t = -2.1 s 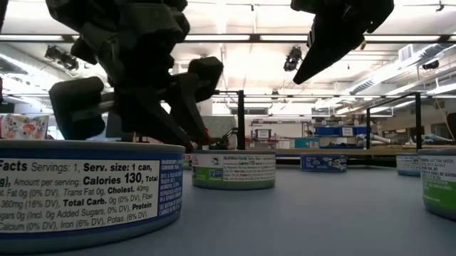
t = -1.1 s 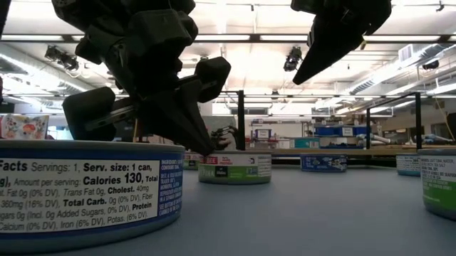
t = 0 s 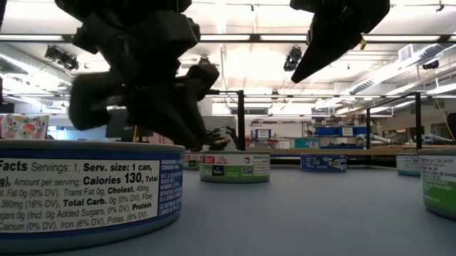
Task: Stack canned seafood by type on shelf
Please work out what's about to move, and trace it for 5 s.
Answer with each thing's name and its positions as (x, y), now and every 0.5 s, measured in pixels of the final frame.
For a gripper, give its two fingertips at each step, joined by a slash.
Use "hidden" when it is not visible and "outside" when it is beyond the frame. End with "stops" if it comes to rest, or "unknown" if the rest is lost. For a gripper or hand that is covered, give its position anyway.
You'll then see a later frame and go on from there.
green and white tuna can: (234, 167) (237, 167) (238, 164) (232, 148) (226, 133) (227, 130) (231, 126) (234, 120) (241, 105) (270, 86) (268, 106)
robot's left gripper: (207, 141)/(196, 146) (213, 155)/(201, 164) (216, 162)/(215, 163) (211, 137)/(211, 137) (216, 102)/(216, 102) (222, 100)/(222, 100) (229, 94)/(229, 94) (231, 86)/(231, 86) (238, 62)/(233, 56) (224, 37)/(217, 27) (214, 49)/(210, 40)
robot's right gripper: (295, 80)/(294, 80) (294, 79)/(294, 80) (294, 79)/(294, 80) (294, 80)/(294, 80) (291, 78)/(291, 78) (261, 105)/(261, 99) (246, 127)/(249, 107) (239, 120)/(240, 110) (247, 104)/(247, 94) (284, 77)/(283, 68) (283, 93)/(283, 85)

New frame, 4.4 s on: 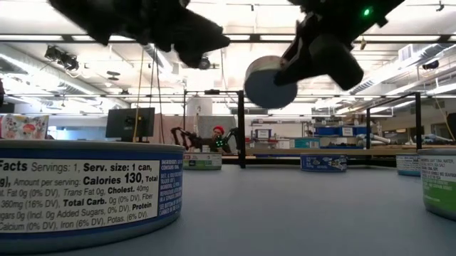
green and white tuna can: (271, 82) (269, 102) (267, 122) (264, 140) (264, 140) (264, 138) (264, 140) stops
robot's left gripper: (228, 40)/(221, 30) (214, 48)/(209, 38) (214, 49)/(210, 40) (215, 44)/(210, 35) (215, 44)/(211, 36) (215, 46)/(210, 37) (215, 46)/(210, 38) (215, 47)/(210, 38) (212, 58)/(208, 52) (195, 57)/(194, 56) (179, 84)/(179, 84)
robot's right gripper: (277, 82)/(277, 72) (283, 85)/(284, 77) (271, 109)/(271, 102) (266, 136)/(265, 128) (264, 139)/(264, 126) (263, 139)/(264, 127) (261, 139)/(263, 127) (259, 135)/(261, 125) (263, 96)/(266, 92) (262, 70)/(262, 70) (268, 58)/(268, 58)

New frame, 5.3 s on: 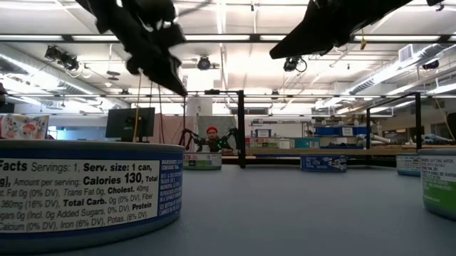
robot's left gripper: (186, 97)/(186, 97) (195, 137)/(195, 137) (197, 155)/(197, 155) (175, 158)/(175, 158) (168, 156)/(168, 156) (147, 156)/(147, 156) (158, 156)/(158, 156) (159, 155)/(159, 155) (152, 147)/(151, 147) (139, 154)/(138, 154) (147, 160)/(147, 160)
robot's right gripper: (272, 56)/(272, 56) (272, 56)/(272, 56) (274, 55)/(274, 55) (277, 56)/(277, 56) (284, 54)/(284, 54) (285, 52)/(285, 52) (283, 52)/(283, 52) (277, 53)/(277, 54) (273, 52)/(273, 52) (275, 51)/(275, 52) (276, 50)/(276, 50)

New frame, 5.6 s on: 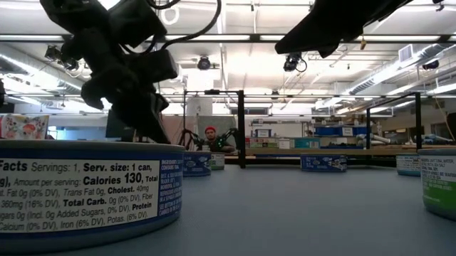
blue tuna can: (186, 164) (188, 164) (190, 164) (195, 164) (201, 164) (206, 164) (214, 164) (224, 164) (224, 164) (224, 164) (231, 163)
robot's left gripper: (166, 144)/(166, 144) (175, 134)/(175, 134) (162, 157)/(162, 157) (165, 149)/(165, 149) (180, 137)/(180, 137) (188, 150)/(188, 150) (184, 156)/(184, 156) (183, 145)/(182, 144) (189, 148)/(189, 148) (175, 144)/(174, 144) (169, 145)/(169, 145)
robot's right gripper: (277, 50)/(277, 50) (277, 51)/(277, 52) (278, 72)/(278, 72) (271, 76)/(271, 76) (222, 117)/(222, 117) (205, 148)/(205, 148) (231, 150)/(231, 150) (258, 131)/(258, 131) (236, 118)/(240, 120) (236, 145)/(240, 147) (232, 157)/(235, 159)

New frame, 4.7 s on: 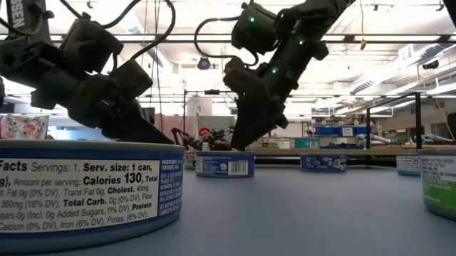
blue tuna can: (224, 164) (235, 162) (245, 160) (264, 155) (271, 163) (271, 163) (266, 161) (260, 144) (275, 116) (300, 110) (321, 120)
robot's right gripper: (234, 147)/(238, 149) (233, 156)/(234, 157) (252, 142)/(252, 142) (263, 111)/(263, 111) (272, 116)/(273, 115) (278, 158)/(276, 154) (273, 159)/(273, 159) (258, 122)/(258, 122) (273, 93)/(273, 93) (312, 90)/(312, 90) (329, 103)/(329, 103)

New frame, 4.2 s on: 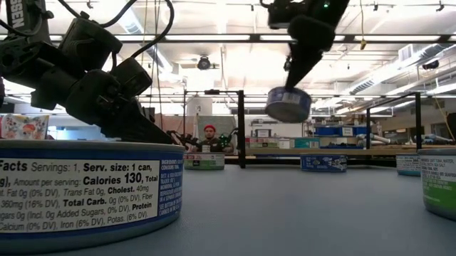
blue tuna can: (288, 105) (309, 114) (330, 123) (347, 132) (348, 136) (350, 141) stops
robot's left gripper: (170, 142)/(170, 141) (170, 142)/(170, 142) (170, 141)/(170, 141) (170, 141)/(170, 141) (170, 141)/(170, 141) (170, 141)/(170, 141) (170, 141)/(170, 141) (169, 141)/(169, 141) (179, 124)/(179, 124) (190, 128)/(190, 128) (153, 89)/(153, 89)
robot's right gripper: (289, 87)/(289, 87) (318, 93)/(318, 93) (336, 112)/(336, 112) (341, 126)/(341, 126) (345, 137)/(345, 137) (343, 137)/(344, 136) (339, 130)/(341, 125) (317, 101)/(318, 100) (297, 84)/(297, 84) (303, 62)/(303, 63) (297, 63)/(297, 64)

